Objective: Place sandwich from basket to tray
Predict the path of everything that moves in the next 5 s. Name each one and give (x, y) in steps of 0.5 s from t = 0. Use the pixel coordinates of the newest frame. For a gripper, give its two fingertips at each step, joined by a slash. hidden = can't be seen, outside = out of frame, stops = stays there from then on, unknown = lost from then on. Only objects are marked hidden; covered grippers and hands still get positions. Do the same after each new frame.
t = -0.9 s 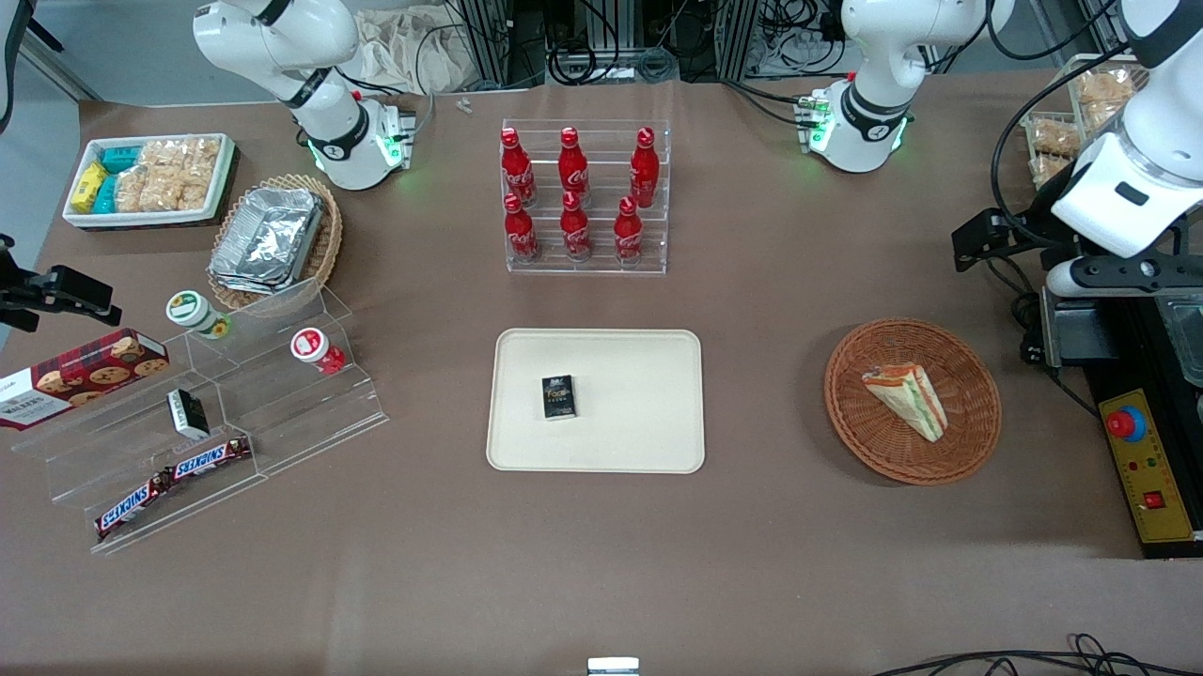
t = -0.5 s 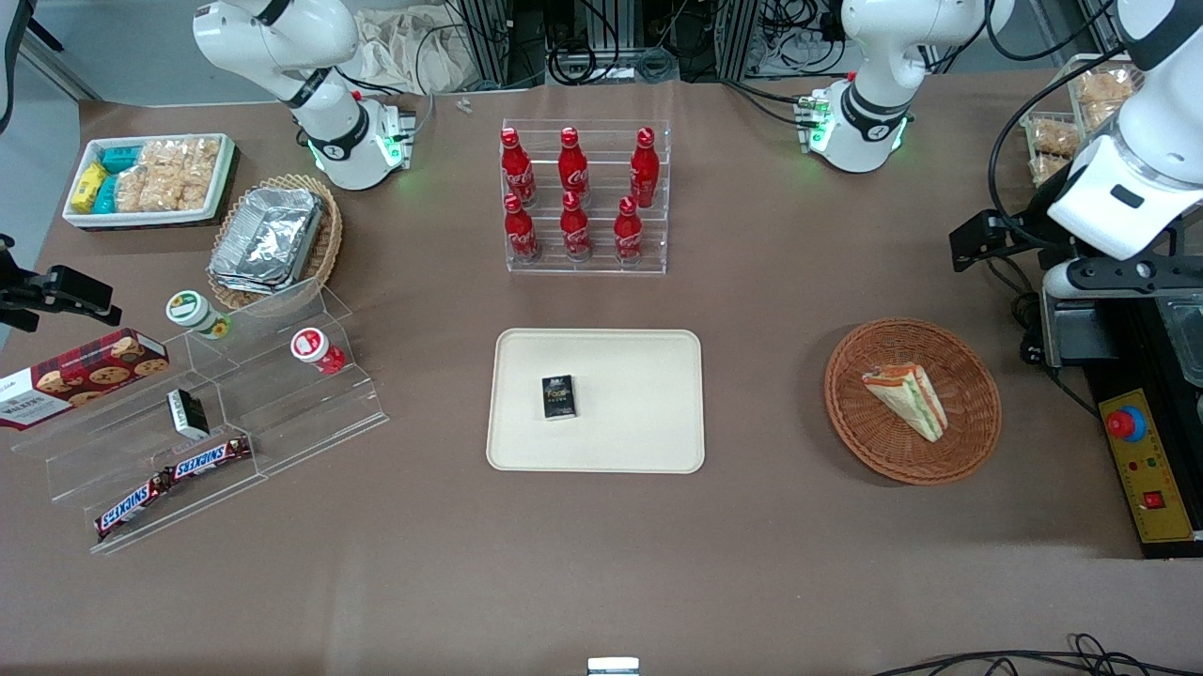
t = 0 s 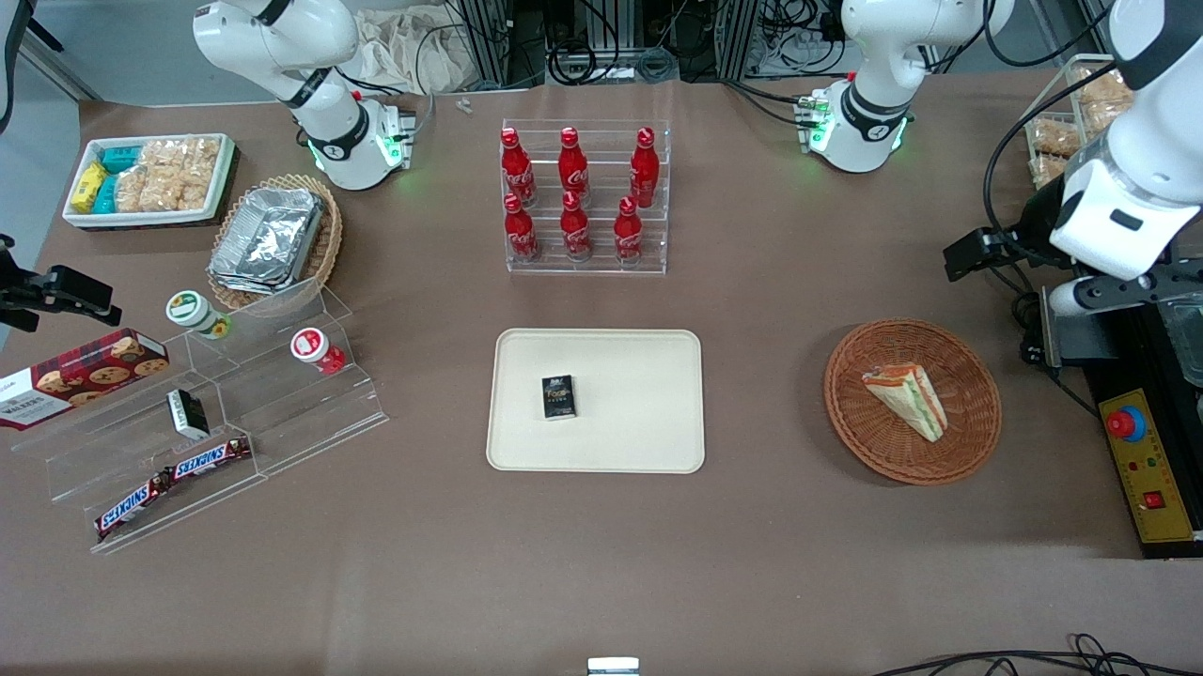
gripper: (954, 286)/(1026, 272) (944, 331)/(1004, 304) (933, 369)/(981, 338) (907, 402)/(943, 369) (892, 418)/(923, 383) (897, 424)/(928, 389) (921, 405)/(956, 367) (910, 400)/(946, 364) (906, 407)/(940, 372) (900, 417)/(929, 381) (913, 411)/(924, 397)

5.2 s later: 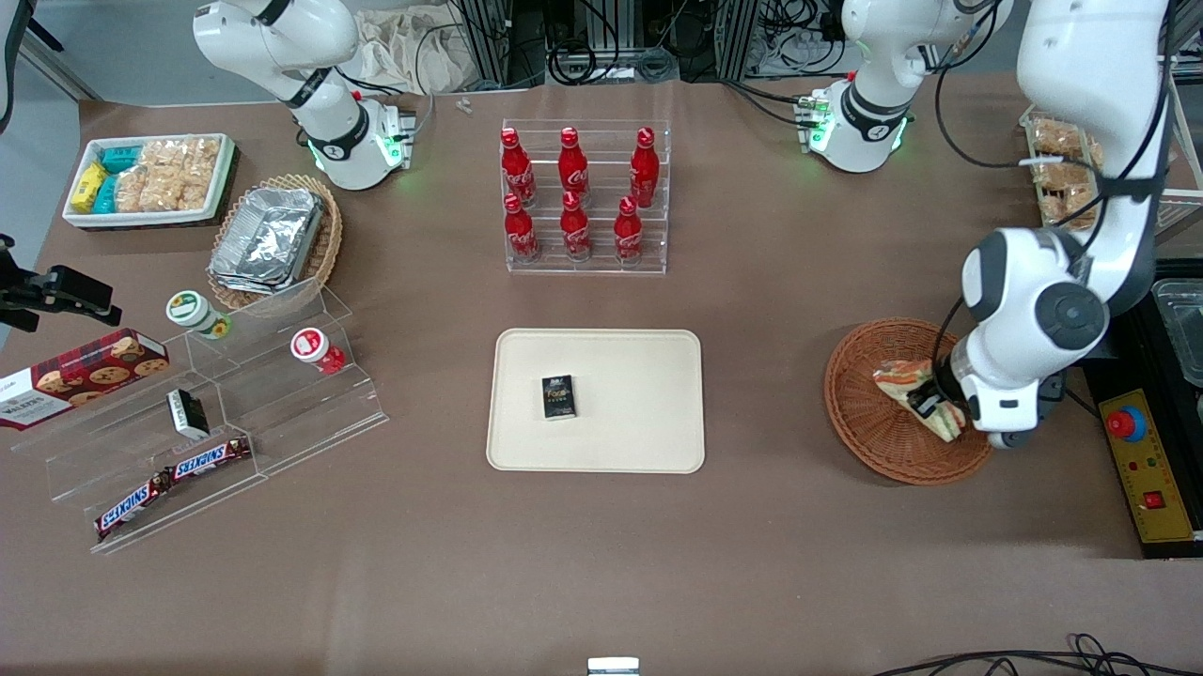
wrapped triangular sandwich: (921, 398) (877, 359) (766, 353) (703, 369) (676, 393) stops
gripper: (923, 404)/(934, 391) (872, 361)/(882, 355) (755, 343)/(767, 341) (693, 357)/(703, 357) (671, 387)/(682, 388) (669, 393)/(678, 393) (654, 395)/(697, 397) (702, 395)/(762, 390) (819, 354)/(889, 348) (938, 287)/(1015, 278) (996, 252)/(1073, 240)

